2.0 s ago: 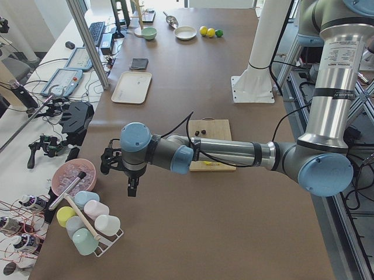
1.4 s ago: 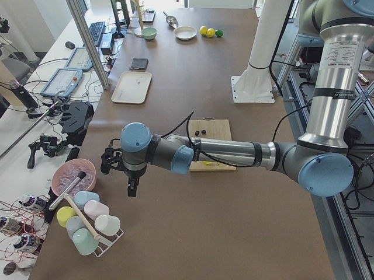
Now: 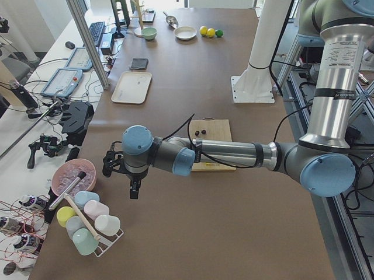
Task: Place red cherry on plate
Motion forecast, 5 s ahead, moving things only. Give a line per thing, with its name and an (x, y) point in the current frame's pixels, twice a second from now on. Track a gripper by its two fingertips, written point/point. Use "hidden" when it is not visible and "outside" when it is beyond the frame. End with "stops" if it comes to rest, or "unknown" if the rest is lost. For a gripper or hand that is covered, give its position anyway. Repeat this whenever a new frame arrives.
robot's right gripper: (178, 3)/outside (178, 3)/outside (178, 3)/outside (179, 6)/(180, 2) (179, 15)/(179, 11) (181, 22)/(181, 18) (183, 27)/(183, 23) (186, 29)/(186, 24) (187, 29)/(186, 27) (186, 28)/(186, 28) (184, 27)/(184, 27)

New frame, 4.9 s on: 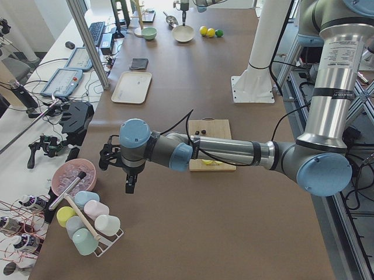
cream round plate: (183, 33) (176, 30) (172, 41) (167, 54) (173, 68) (179, 80) (181, 83) stops
robot's left gripper: (131, 189)/(135, 168) (130, 188)/(134, 167) (130, 188)/(134, 167) (130, 189)/(134, 167) (129, 170)/(136, 151) (136, 142)/(143, 126) (142, 124)/(146, 109) (145, 117)/(149, 102) (161, 117)/(163, 103) (183, 115)/(182, 104) (194, 128)/(192, 117)
robot's right gripper: (185, 27)/(185, 27) (180, 25)/(180, 25) (174, 28)/(174, 28) (171, 47)/(171, 47) (176, 64)/(176, 64) (182, 72)/(182, 72) (184, 75)/(184, 75) (185, 77)/(185, 76) (179, 73)/(181, 69) (170, 60)/(173, 57) (166, 53)/(169, 49)

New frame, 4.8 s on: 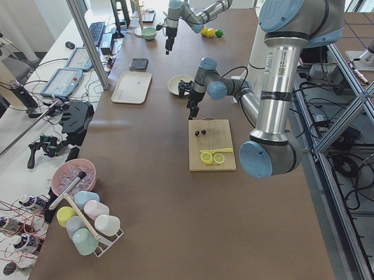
dark red cherry pair: (200, 132) (200, 132) (200, 132) (198, 130) (190, 123) (182, 115) (179, 103) (179, 88) (181, 83) (184, 84) hidden
robot's left gripper: (190, 120)/(188, 110) (196, 133)/(194, 122) (198, 135)/(197, 126) (198, 133)/(197, 130) (195, 129)/(195, 129) (179, 114)/(178, 114) (171, 91)/(171, 91) (176, 83)/(176, 83) (183, 83)/(183, 82) (184, 85)/(184, 84) (182, 84)/(181, 76)
robot's right gripper: (167, 56)/(170, 52) (165, 52)/(168, 48) (165, 51)/(168, 47) (165, 51)/(168, 47) (165, 49)/(168, 46) (164, 44)/(167, 40) (164, 36)/(167, 31) (167, 28)/(169, 23) (168, 27)/(170, 22) stops

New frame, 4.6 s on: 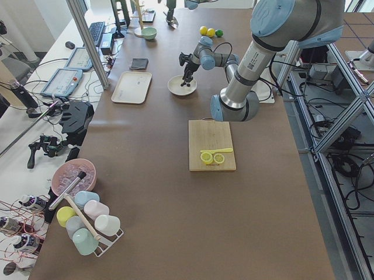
robot's left gripper: (184, 85)/(183, 83) (178, 86)/(178, 77) (152, 94)/(156, 85) (130, 120)/(136, 108) (116, 157)/(125, 141) (131, 185)/(139, 166) (144, 200)/(151, 179) stops
robot's right gripper: (169, 26)/(171, 21) (170, 25)/(172, 20) (173, 19)/(175, 13) (177, 9)/(178, 3) stops

